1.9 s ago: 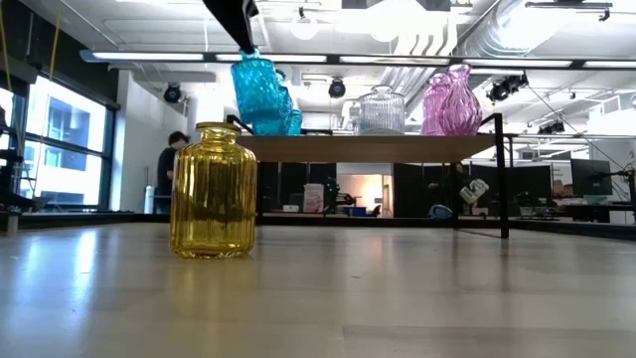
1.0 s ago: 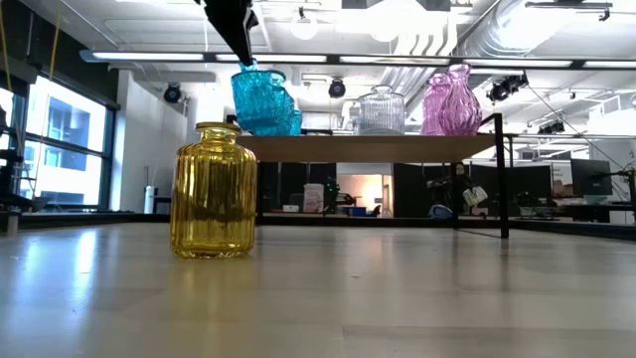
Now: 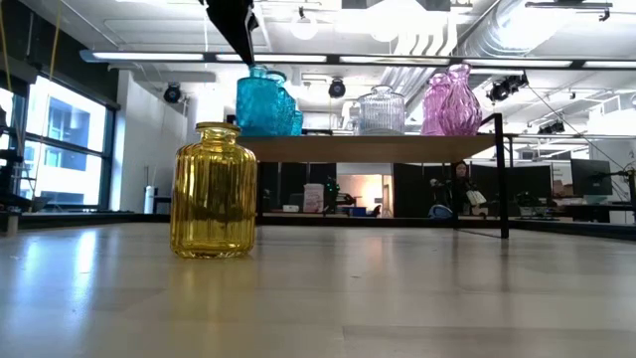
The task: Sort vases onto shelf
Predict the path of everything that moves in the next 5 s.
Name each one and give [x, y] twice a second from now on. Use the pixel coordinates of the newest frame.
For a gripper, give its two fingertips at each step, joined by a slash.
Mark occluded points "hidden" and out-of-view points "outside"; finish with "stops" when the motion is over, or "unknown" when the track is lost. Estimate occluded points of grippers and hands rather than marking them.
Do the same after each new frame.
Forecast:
robot's left gripper: [251, 66]/[250, 65] [251, 74]/[249, 72] [254, 75]/[253, 74] [250, 78]/[248, 78] [226, 46]/[226, 44] outside [248, 35]/[249, 27] [260, 83]/[263, 79] [259, 90]/[263, 87] stops

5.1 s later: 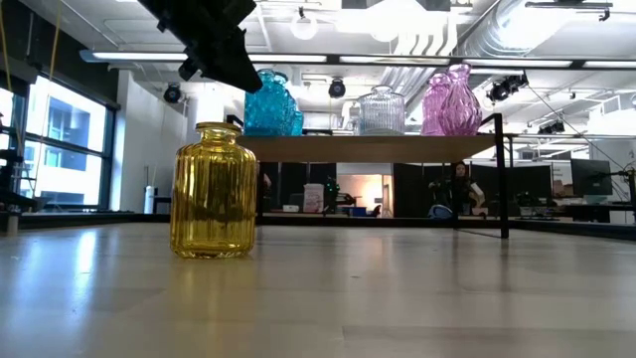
robot's left gripper: [257, 91]/[261, 88] [253, 94]/[257, 91] [251, 95]/[255, 93] [250, 94]/[254, 92] [224, 11]/[226, 4] outside outside [194, 1]/outside [195, 0]/outside outside outside
robot's right gripper: outside outside outside outside outside outside outside [248, 27]/[253, 41] [222, 82]/[230, 94] [218, 116]/[226, 127] [221, 120]/[230, 130]

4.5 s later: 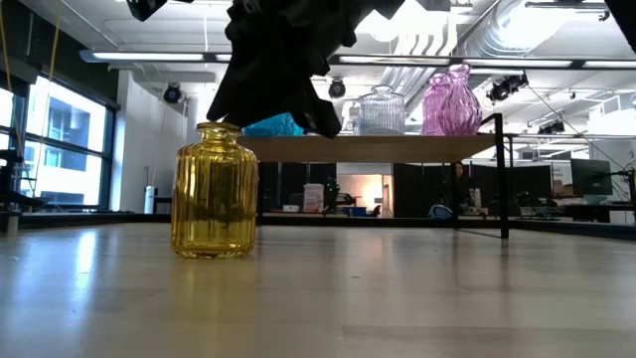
yellow ribbed glass vase: [215, 193] [219, 193] [210, 193] [210, 193] [210, 193] [210, 193] [210, 193] [219, 193] [246, 188] [248, 188] [266, 127]
robot's left gripper: outside outside outside [176, 17]/[164, 7] [199, 105]/[179, 100] [205, 77]/[153, 70] [211, 125]/[158, 126] [214, 152]/[161, 155] [217, 157]/[199, 159] [209, 159]/[202, 160] [229, 99]/[224, 99]
robot's right gripper: [218, 116]/[226, 127] [221, 120]/[230, 130] [194, 49]/[203, 60] outside outside outside outside outside outside outside outside

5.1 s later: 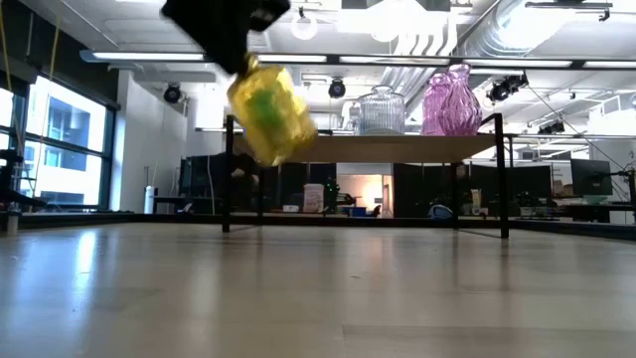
yellow ribbed glass vase: [271, 111] [309, 47] [310, 43] [308, 51] [316, 74] [318, 87] [317, 89] [316, 91] [317, 88] [314, 89] [319, 88]
robot's left gripper: [239, 79]/[235, 79] [291, 15]/[289, 14] [298, 13]/[297, 13] [288, 26]/[286, 25] [298, 53]/[297, 52] [301, 67]/[300, 67] [302, 67]/[301, 66] [300, 67]/[299, 66] [300, 65]/[299, 64] [299, 65]/[298, 64] [305, 64]/[305, 63]
robot's right gripper: outside outside outside outside outside/[361, 3] outside outside [366, 8]/[374, 12] [317, 37]/[322, 43] [347, 27]/[350, 32] [351, 56]/[355, 59]

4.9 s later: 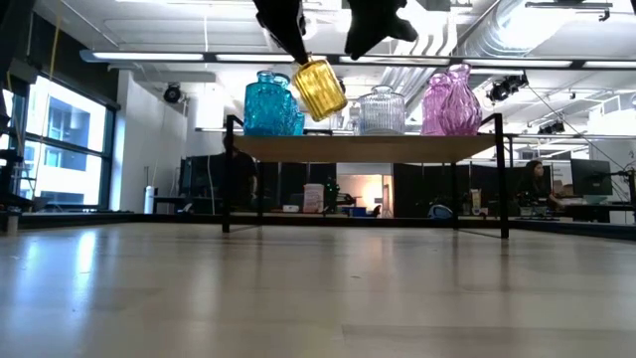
yellow ribbed glass vase: [319, 87] [320, 88] [320, 89] [322, 88] [321, 88] [321, 88] [322, 89] [320, 92] [319, 96] [317, 99] [316, 101]
robot's left gripper: [304, 64]/[304, 63] [306, 66]/[305, 65] [306, 66]/[306, 65] [307, 66]/[307, 65] [307, 67]/[306, 66] [306, 66]/[306, 65] [307, 66]/[306, 65] [308, 69]/[307, 68] [303, 74]/[303, 73] [302, 75]/[301, 74] [301, 83]/[300, 82]
robot's right gripper: [348, 54]/[352, 58] [356, 65]/[361, 68] [347, 71]/[351, 75] [358, 22]/[363, 25] [355, 27]/[361, 27] [337, 64]/[343, 64] [316, 83]/[322, 83] [323, 52]/[329, 54] [330, 67]/[336, 68] [326, 90]/[332, 90] [320, 93]/[327, 93]

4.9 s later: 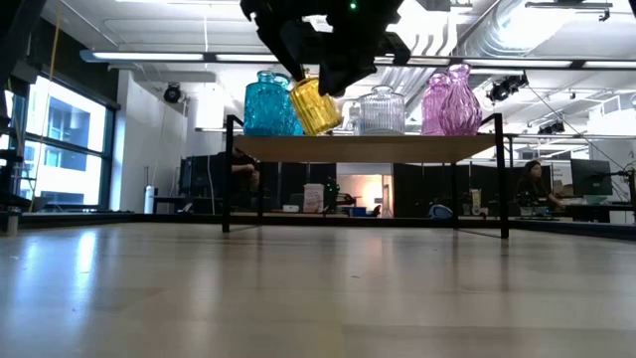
robot's left gripper: [300, 81]/[299, 80] [306, 69]/[305, 68] [307, 74]/[306, 73] [303, 80]/[302, 78] [303, 81]/[302, 80] [308, 80]/[306, 78] [316, 65]/[315, 64] [319, 39]/[319, 37] outside outside outside
robot's right gripper: [322, 94]/[328, 94] [318, 91]/[325, 91] [314, 91]/[321, 91] [315, 91]/[321, 91] [314, 92]/[320, 92] [314, 92]/[320, 92] [314, 92]/[320, 92] [291, 89]/[297, 90] [296, 85]/[301, 88] [300, 88]/[304, 91] [296, 79]/[298, 85]

